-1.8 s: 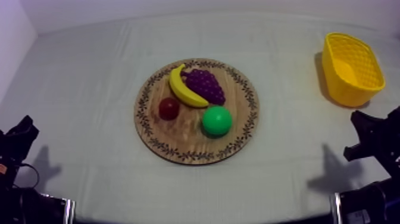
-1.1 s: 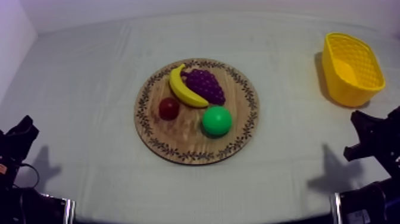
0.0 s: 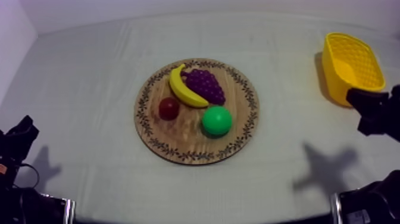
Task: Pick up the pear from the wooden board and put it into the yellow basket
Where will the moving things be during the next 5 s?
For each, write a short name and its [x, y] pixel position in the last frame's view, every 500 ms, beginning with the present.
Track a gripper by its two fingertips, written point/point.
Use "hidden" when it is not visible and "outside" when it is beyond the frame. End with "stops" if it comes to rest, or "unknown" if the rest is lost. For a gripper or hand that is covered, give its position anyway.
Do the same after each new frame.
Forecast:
green pear: [217, 121] [217, 121] [217, 121] [217, 121] [217, 121] [217, 121] [217, 121] [218, 121] [221, 116] [230, 94] [290, 61]
robot's right gripper: [346, 91]/[346, 91] [321, 54]/[321, 53] [263, 77]/[273, 70] [239, 102]/[257, 84] [228, 118]/[249, 92] [211, 135]/[233, 105] [206, 134]/[228, 106] [208, 134]/[230, 108] [209, 131]/[227, 110] [218, 118]/[235, 98] [267, 40]/[292, 28]

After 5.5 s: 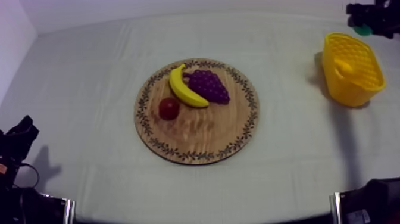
green pear: [363, 26] [363, 52] [347, 60] [347, 69] [348, 70] stops
robot's right gripper: [340, 23]/[366, 28] [343, 53]/[367, 59] [343, 56]/[373, 61] [354, 46]/[366, 48] [366, 42]/[367, 42] [364, 61]/[365, 61] [352, 89]/[353, 89] [351, 106]/[352, 106] [360, 112]/[361, 112] stops

